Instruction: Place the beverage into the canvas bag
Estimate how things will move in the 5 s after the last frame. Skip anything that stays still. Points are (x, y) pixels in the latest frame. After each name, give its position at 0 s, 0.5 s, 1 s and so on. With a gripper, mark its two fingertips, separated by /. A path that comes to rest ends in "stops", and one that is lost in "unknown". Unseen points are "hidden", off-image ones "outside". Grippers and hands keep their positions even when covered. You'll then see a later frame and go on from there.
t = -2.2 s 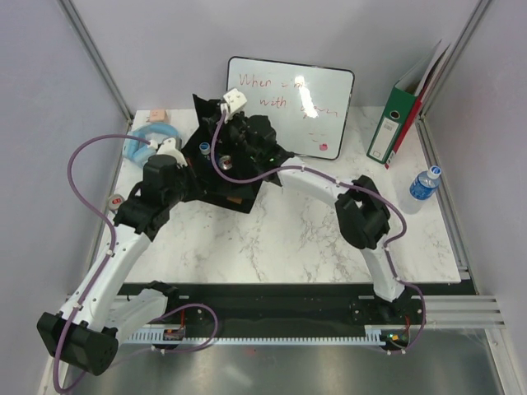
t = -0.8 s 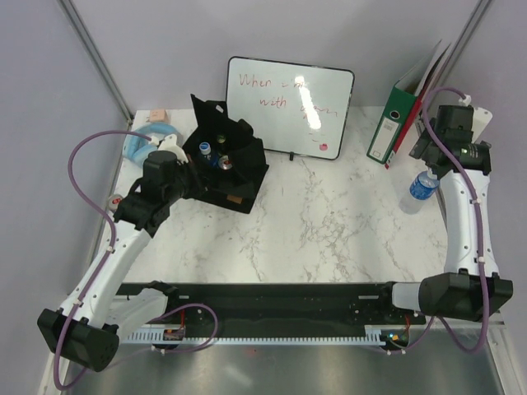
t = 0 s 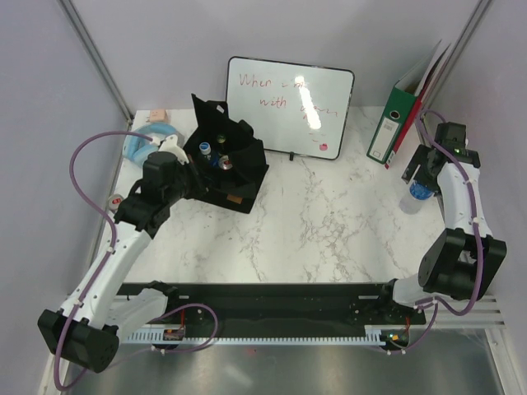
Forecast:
clear water bottle with blue label: (420, 191) (420, 191) (419, 190) (389, 175) (343, 153) (276, 122) (240, 116) (231, 136) (234, 145) (237, 151) (237, 153)
robot's right gripper: (410, 183)/(435, 195) (412, 178)/(437, 189) (415, 181)/(435, 190) (397, 178)/(417, 184) (343, 146)/(365, 145) (283, 116)/(303, 111) (246, 109)/(264, 104) (229, 131)/(248, 124) (245, 146)/(265, 136) (236, 152)/(255, 140) (239, 151)/(256, 138)

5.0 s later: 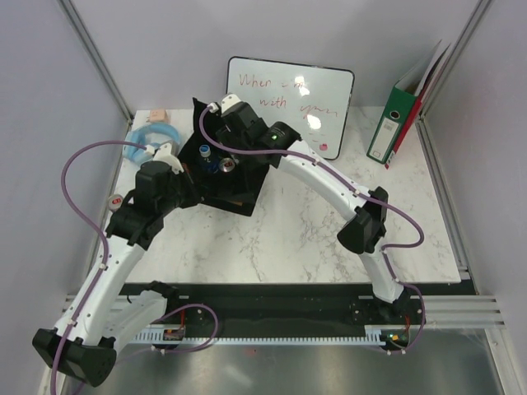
robot's left gripper: (208, 187)/(208, 187) (208, 188)/(208, 188) (208, 189)/(208, 189) (208, 189)/(208, 189) (207, 189)/(207, 189) (207, 189)/(207, 189) (207, 189)/(207, 189) (202, 187)/(209, 185) (185, 181)/(206, 174) (147, 176)/(169, 163) (112, 209)/(127, 189)
robot's right gripper: (239, 150)/(256, 138) (242, 151)/(258, 140) (240, 150)/(257, 139) (239, 154)/(255, 142) (238, 163)/(252, 152) (237, 163)/(255, 149) (234, 149)/(256, 134) (227, 126)/(253, 114) (237, 138)/(264, 131) (243, 147)/(270, 141) (249, 154)/(275, 148)

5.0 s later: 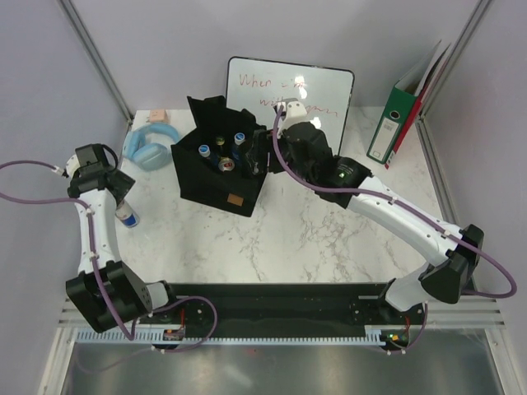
blue and silver drink can: (124, 212) (124, 212) (124, 212) (131, 212) (137, 211) (139, 199) (149, 144) (180, 109) (210, 140) (220, 158) hidden
robot's left gripper: (111, 210)/(126, 190) (111, 209)/(126, 193) (111, 211)/(125, 197) (112, 209)/(125, 197) (124, 208)/(137, 197) (127, 204)/(141, 193) (128, 126)/(146, 116) (159, 102)/(179, 95) (190, 130)/(209, 126) (209, 146)/(227, 144) (224, 166)/(241, 166)
robot's right gripper: (248, 155)/(274, 148) (247, 164)/(271, 156) (245, 164)/(269, 156) (244, 164)/(268, 155) (244, 165)/(268, 156) (245, 166)/(268, 157) (252, 163)/(277, 154) (240, 142)/(263, 137) (242, 163)/(252, 161) (252, 165)/(252, 165) (251, 168)/(251, 168)

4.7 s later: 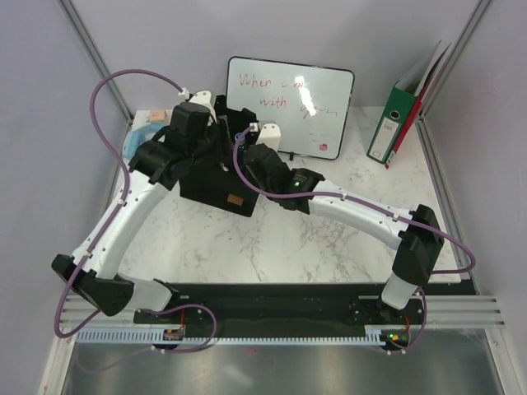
robot's left gripper: (217, 150)/(235, 148) (226, 171)/(243, 171) (226, 176)/(242, 176) (226, 180)/(243, 180) (227, 182)/(243, 182) (228, 182)/(244, 182) (229, 181)/(245, 181) (231, 178)/(246, 178) (230, 177)/(246, 177) (227, 187)/(246, 188) (218, 188)/(243, 188)

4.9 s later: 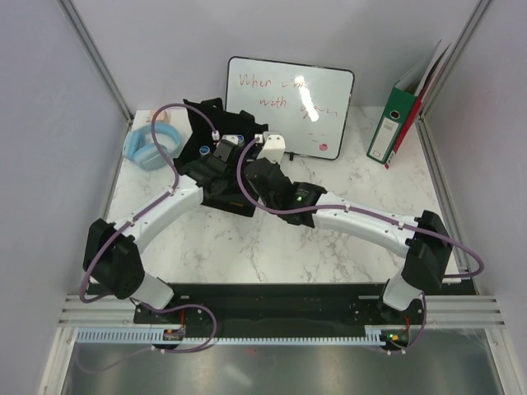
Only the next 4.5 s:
clear water bottle with blue label: (237, 152) hidden hidden hidden (228, 188) stops
black canvas bag: (220, 160) (214, 169) (212, 171) (212, 171) (217, 172) (221, 173) stops
blue-capped water bottle: (208, 159) hidden hidden hidden hidden (204, 181) stops
robot's left gripper: (220, 188)/(245, 188) (208, 186)/(234, 185) (204, 186)/(231, 185) (202, 182)/(229, 184) (205, 181)/(224, 182) (213, 158)/(223, 157) (196, 149)/(226, 146) (184, 158)/(214, 157) (168, 184)/(196, 188) (157, 187)/(185, 192)
robot's right gripper: (252, 172)/(252, 172) (242, 169)/(242, 169) (239, 169)/(239, 169) (238, 169)/(238, 169) (234, 166)/(234, 166) (255, 168)/(255, 168) (246, 169)/(270, 168) (266, 163)/(299, 160) (292, 176)/(324, 174) (295, 177)/(327, 177)

